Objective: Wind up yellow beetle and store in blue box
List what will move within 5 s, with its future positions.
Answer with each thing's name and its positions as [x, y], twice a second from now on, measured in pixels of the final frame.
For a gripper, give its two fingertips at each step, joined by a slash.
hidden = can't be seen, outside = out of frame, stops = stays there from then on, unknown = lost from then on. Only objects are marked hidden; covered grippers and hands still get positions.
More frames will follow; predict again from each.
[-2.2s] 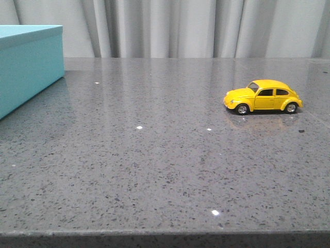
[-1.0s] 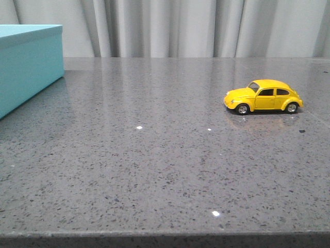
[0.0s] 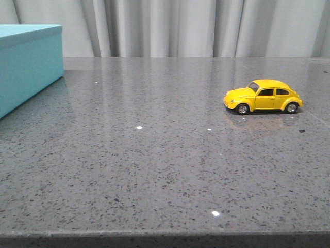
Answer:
yellow toy beetle car: [263, 97] [263, 97] [263, 97] [263, 97] [263, 97] [264, 97] [264, 97] [304, 97] [316, 96] [237, 97] [109, 100]
robot's right gripper: outside outside outside [247, 33]/[282, 41] [239, 71]/[274, 76] [240, 72]/[275, 77] [239, 83]/[275, 87] [279, 85]/[316, 85] [304, 79]/outside [298, 24]/outside [304, 15]/outside

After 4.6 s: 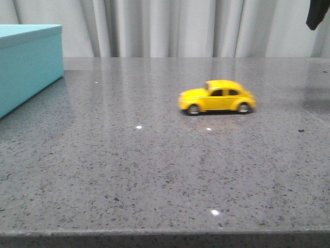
yellow toy beetle car: [217, 98] [81, 101] [49, 102] [48, 102] [48, 102] [48, 102] hidden hidden hidden hidden hidden
robot's left gripper: outside outside outside [45, 17]/[47, 29] [63, 70]/[64, 83] [67, 85]/[68, 97] [69, 85]/[69, 94] outside outside outside outside
robot's right gripper: [298, 22]/outside [304, 8]/outside [280, 1]/[319, 12] outside/[317, 10] outside/[321, 2] outside outside outside outside outside outside

